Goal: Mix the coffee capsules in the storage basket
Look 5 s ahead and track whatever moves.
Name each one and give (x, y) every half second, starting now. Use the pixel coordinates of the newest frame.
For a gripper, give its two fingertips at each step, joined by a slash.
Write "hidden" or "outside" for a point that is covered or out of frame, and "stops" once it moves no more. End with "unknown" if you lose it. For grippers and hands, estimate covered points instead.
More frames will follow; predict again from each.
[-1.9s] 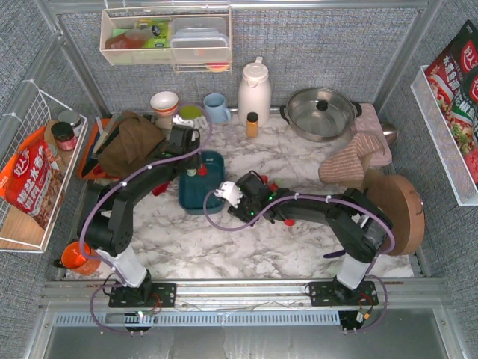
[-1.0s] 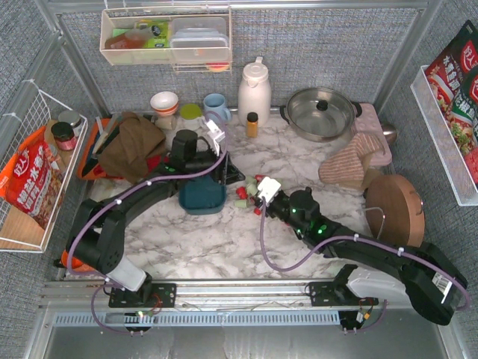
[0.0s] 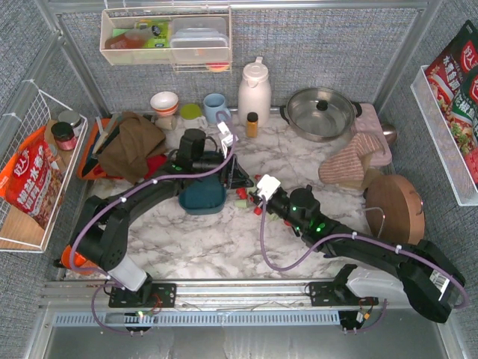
pale green coffee capsule: (252, 188) (247, 183) (235, 171) (221, 170) (208, 168) (208, 166) (213, 168) (214, 168) hidden hidden hidden
pale green coffee capsule: (241, 203) (241, 203) (241, 203) hidden hidden hidden hidden hidden hidden (259, 179) (260, 179)
robot's left gripper: (249, 177)/(254, 184) (253, 180)/(253, 181) (235, 166)/(237, 167) (212, 161)/(217, 162) (207, 162)/(211, 163) (206, 158)/(212, 160) (205, 158)/(216, 160) (201, 151)/(216, 154) (216, 160)/(237, 169) (236, 158)/(249, 168) (253, 168)/(259, 175)
robot's right gripper: (250, 192)/(256, 183) (250, 191)/(258, 182) (255, 189)/(271, 175) (249, 195)/(263, 180) (244, 202)/(255, 186) (239, 208)/(245, 193) (241, 209)/(246, 196) (242, 207)/(244, 200) (247, 200)/(252, 192) (255, 185)/(262, 177) (257, 180)/(264, 172)

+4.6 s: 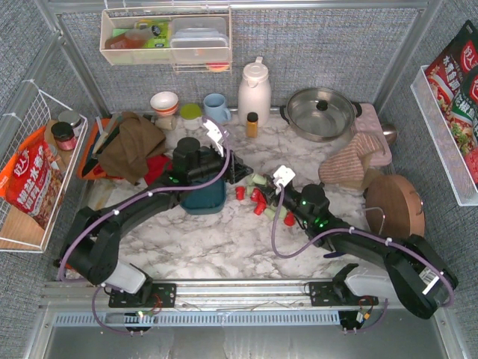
pale green coffee capsule: (259, 179) (260, 179) (262, 179) (248, 173) (213, 165) (193, 176) (190, 178) stops
pale green coffee capsule: (272, 214) (272, 214) (272, 214) (272, 214) (272, 214) (272, 214) hidden hidden hidden hidden (252, 197)
robot's left gripper: (244, 161)/(253, 170) (255, 169)/(260, 176) (259, 174)/(261, 177) (251, 165)/(252, 166) (208, 162)/(213, 163) (192, 170)/(197, 172) (190, 174)/(195, 175) (187, 174)/(197, 176) (184, 168)/(197, 170) (190, 157)/(203, 159) (221, 165)/(234, 171)
robot's right gripper: (256, 183)/(262, 176) (257, 180)/(264, 173) (256, 181)/(262, 174) (255, 183)/(273, 166) (255, 183)/(266, 171) (262, 199)/(273, 189) (265, 210)/(273, 202) (266, 214)/(274, 205) (268, 220)/(275, 210) (269, 218)/(274, 212) (256, 209)/(261, 201)

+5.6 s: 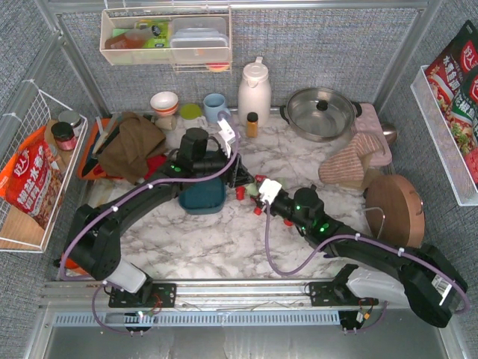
pale green coffee capsule: (252, 190) (255, 186) (239, 185) (223, 183) (201, 187) (193, 190) stops
robot's left gripper: (248, 171)/(255, 180) (253, 175)/(258, 182) (255, 178)/(257, 181) (233, 165)/(237, 168) (196, 182)/(202, 183) (185, 187)/(193, 187) (185, 185)/(196, 185) (177, 172)/(202, 170) (172, 167)/(198, 167) (166, 170)/(192, 171) (166, 171)/(193, 173)
robot's right gripper: (251, 195)/(256, 187) (253, 188)/(259, 181) (251, 192)/(265, 174) (262, 185)/(281, 169) (262, 187)/(280, 171) (260, 188)/(278, 172) (262, 189)/(280, 174) (278, 195)/(294, 190) (280, 207)/(294, 206) (276, 205)/(288, 202) (271, 200)/(282, 192)

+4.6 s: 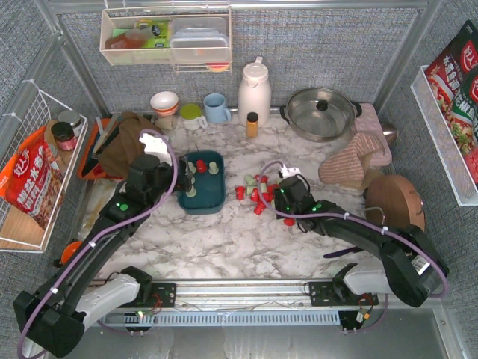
robot's left gripper: (165, 171)/(192, 172) (166, 171)/(192, 172) (161, 170)/(188, 172) (162, 171)/(189, 173) (163, 172)/(189, 174) (163, 171)/(189, 172) (165, 174)/(189, 173) (221, 175)/(235, 178) (245, 180)/(258, 184) (253, 184)/(265, 189) (255, 185)/(266, 190)
robot's right gripper: (277, 207)/(290, 204) (271, 196)/(282, 188) (280, 213)/(292, 211) (276, 207)/(287, 205) (274, 207)/(284, 206) (276, 210)/(284, 209) (273, 202)/(279, 199) (255, 198)/(259, 192) stops

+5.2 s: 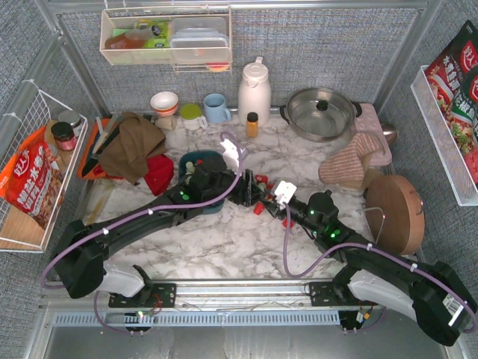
pale green coffee capsule: hidden hidden hidden hidden (270, 206) (270, 206) (270, 206) (270, 206) (272, 206) hidden (267, 196)
robot's left gripper: (254, 189)/(266, 194) (255, 190)/(265, 194) (252, 187)/(259, 189) (236, 175)/(245, 177) (204, 164)/(213, 163) (202, 169)/(211, 168) (198, 172)/(209, 170) (197, 168)/(211, 164) (212, 167)/(228, 165) (228, 174)/(243, 176) (252, 191)/(266, 205)
robot's right gripper: (257, 197)/(261, 191) (256, 198)/(260, 192) (253, 201)/(260, 188) (255, 196)/(269, 179) (264, 190)/(280, 178) (275, 191)/(290, 189) (268, 194)/(279, 193) (264, 197)/(272, 196) (267, 201)/(275, 200) (270, 205)/(274, 204) (267, 188)/(272, 187)

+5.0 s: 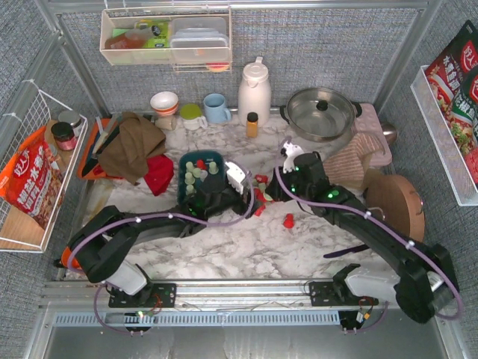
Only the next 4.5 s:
pale green coffee capsule: (267, 196) (262, 199) hidden hidden hidden hidden (208, 167) (208, 167) hidden (207, 167)
robot's left gripper: (250, 191)/(264, 203) (260, 185)/(274, 205) (261, 188)/(268, 197) (220, 170)/(230, 175) (200, 166)/(210, 167) (189, 165)/(208, 164) (184, 167)/(203, 165) (191, 177)/(211, 176) (203, 181)/(222, 184) (211, 187)/(229, 194)
robot's right gripper: (267, 190)/(272, 188) (261, 191)/(266, 190) (255, 192)/(263, 189) (267, 184)/(280, 180) (266, 192)/(280, 188) (264, 199)/(278, 195) (252, 204)/(266, 200) (249, 206)/(263, 201) (251, 211)/(264, 205) (255, 212)/(263, 208)

